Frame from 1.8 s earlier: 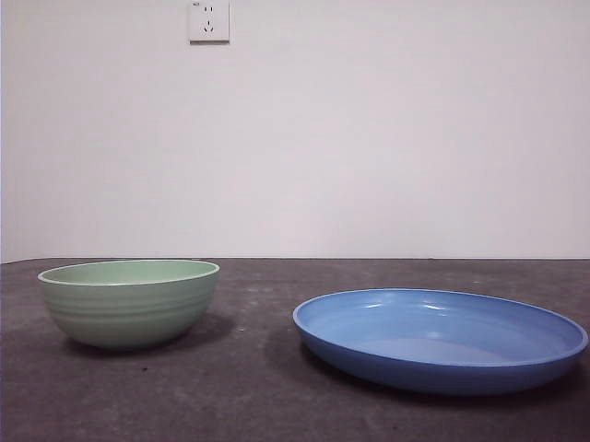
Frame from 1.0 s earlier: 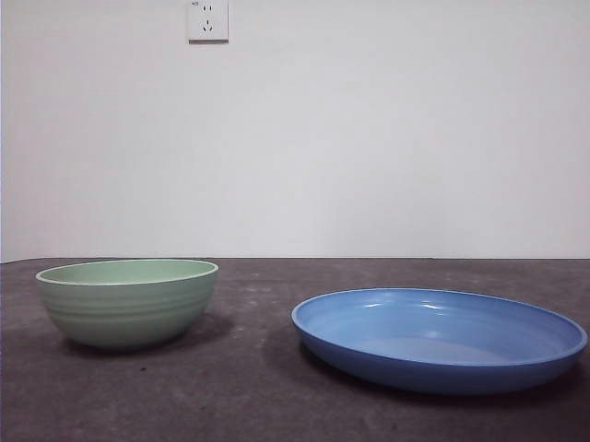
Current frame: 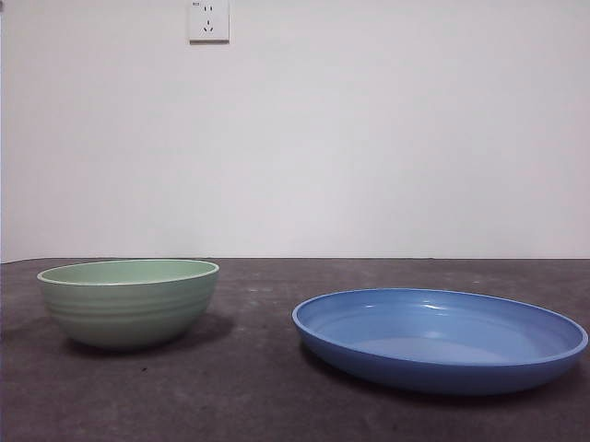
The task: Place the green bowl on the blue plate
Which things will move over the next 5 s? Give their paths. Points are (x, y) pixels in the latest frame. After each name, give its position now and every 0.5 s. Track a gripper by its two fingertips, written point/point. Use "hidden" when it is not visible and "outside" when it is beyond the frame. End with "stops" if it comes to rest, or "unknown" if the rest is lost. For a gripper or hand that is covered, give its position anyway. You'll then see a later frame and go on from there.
green bowl: (128, 304) (128, 304) (128, 304) (128, 304) (128, 304) (128, 304) (128, 304) (128, 304) (129, 304) (125, 303) (137, 278)
left gripper: outside (32, 49)/(42, 38) (32, 49)/(42, 38) (12, 71)/(62, 15) (0, 102)/(76, 25) (0, 185)/(82, 126) (0, 278)/(83, 240) (8, 305)/(103, 278) (38, 302)/(87, 290) (51, 299)/(69, 296) (64, 266)/(79, 264)

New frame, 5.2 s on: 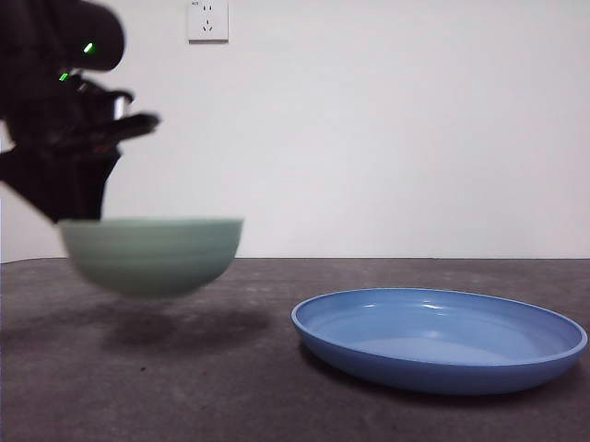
green bowl: (151, 257) (252, 189) (366, 264) (419, 291) (431, 304) stops
left gripper: (77, 239)/(92, 237) (181, 182)/(194, 178) (289, 251)/(302, 247) (334, 278)/(347, 273) (342, 291)/(356, 287) (298, 256)/(360, 245) (226, 114)/(314, 68) outside outside outside outside

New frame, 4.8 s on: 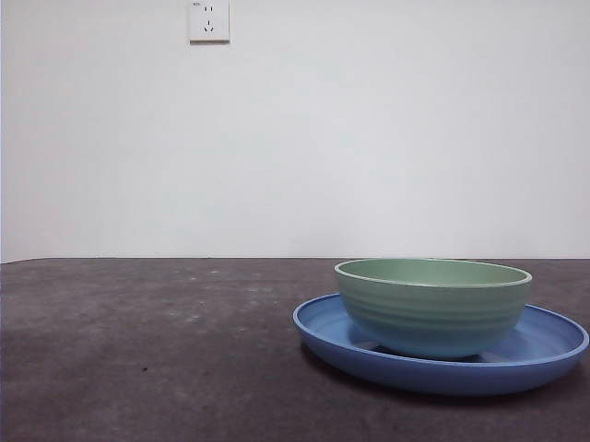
green bowl: (433, 308) (433, 308) (433, 308) (433, 308) (430, 307) (397, 274) (297, 256) (244, 284) (246, 302) stops
blue plate: (440, 341) (440, 341) (440, 341) (440, 341) (437, 341) (406, 307) (300, 290) (245, 318) (245, 335) stops
right gripper: outside outside (573, 194)/(588, 219) (538, 277)/(581, 294) (516, 333)/(546, 331) (490, 299)/(511, 294) (394, 279)/(414, 276) (341, 299)/(367, 301) (361, 236)/(408, 255) outside outside

